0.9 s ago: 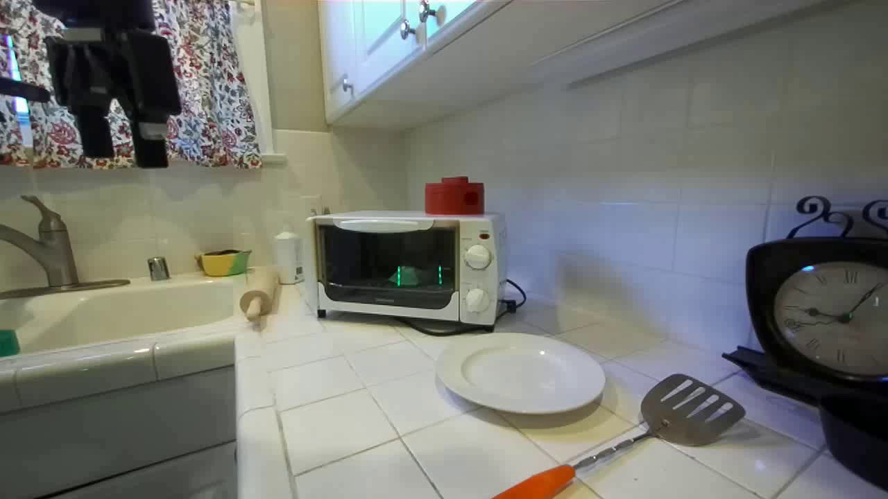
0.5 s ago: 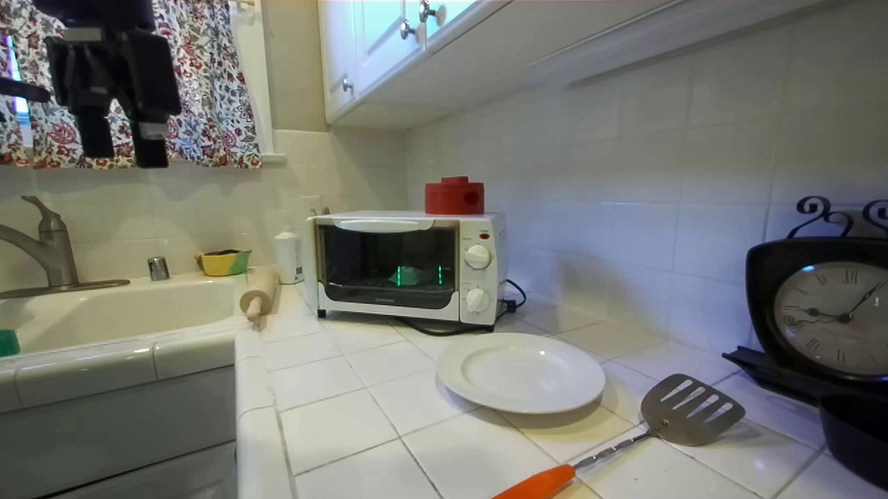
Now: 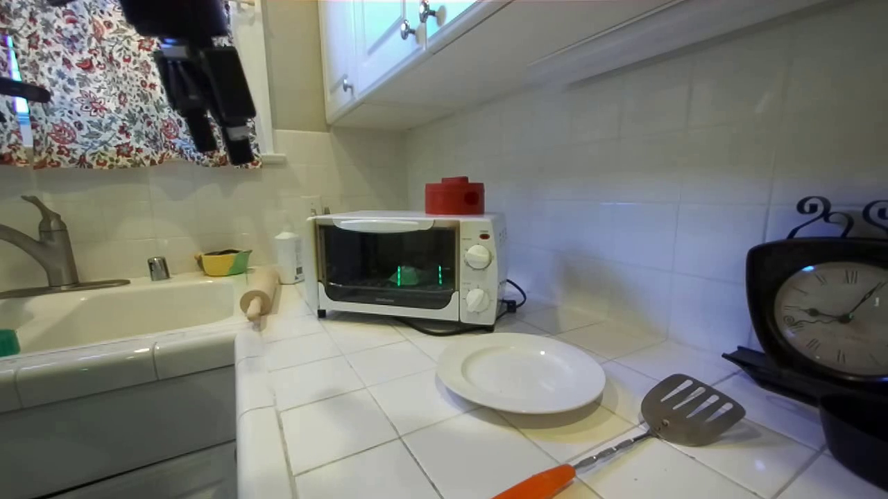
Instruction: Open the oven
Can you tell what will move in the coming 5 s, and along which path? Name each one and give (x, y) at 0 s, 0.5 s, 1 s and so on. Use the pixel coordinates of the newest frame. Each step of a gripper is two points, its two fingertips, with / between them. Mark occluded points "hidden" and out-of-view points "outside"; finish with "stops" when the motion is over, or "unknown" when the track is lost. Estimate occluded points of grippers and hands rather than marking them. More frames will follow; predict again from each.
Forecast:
gripper: (243, 162)/(211, 152) (343, 172)/(324, 156) (375, 185)/(364, 171) (392, 186)/(371, 181) (391, 190)/(359, 185) (395, 187)/(360, 183) (393, 205)/(360, 202) (392, 210)/(378, 209) (385, 209)/(385, 209) (388, 213)/(388, 213) (388, 218)/(388, 218)

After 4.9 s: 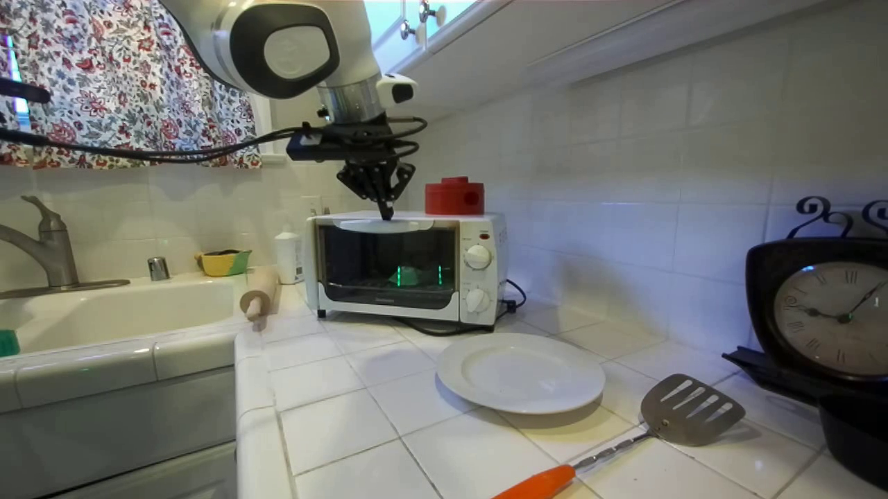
toaster oven glass door: (387, 263) (386, 264) (384, 266) (381, 270) (377, 282) (370, 303) (369, 320) (368, 333) stops
gripper: (388, 218)/(388, 218) (388, 218)/(387, 218) (384, 222)/(384, 222) (378, 231)/(377, 231) (375, 264)/(375, 263) (379, 310)/(378, 309) (380, 315)/(379, 315) (383, 291)/(382, 291) (343, 250)/(343, 250) (325, 220)/(317, 221) (309, 153)/(282, 161)

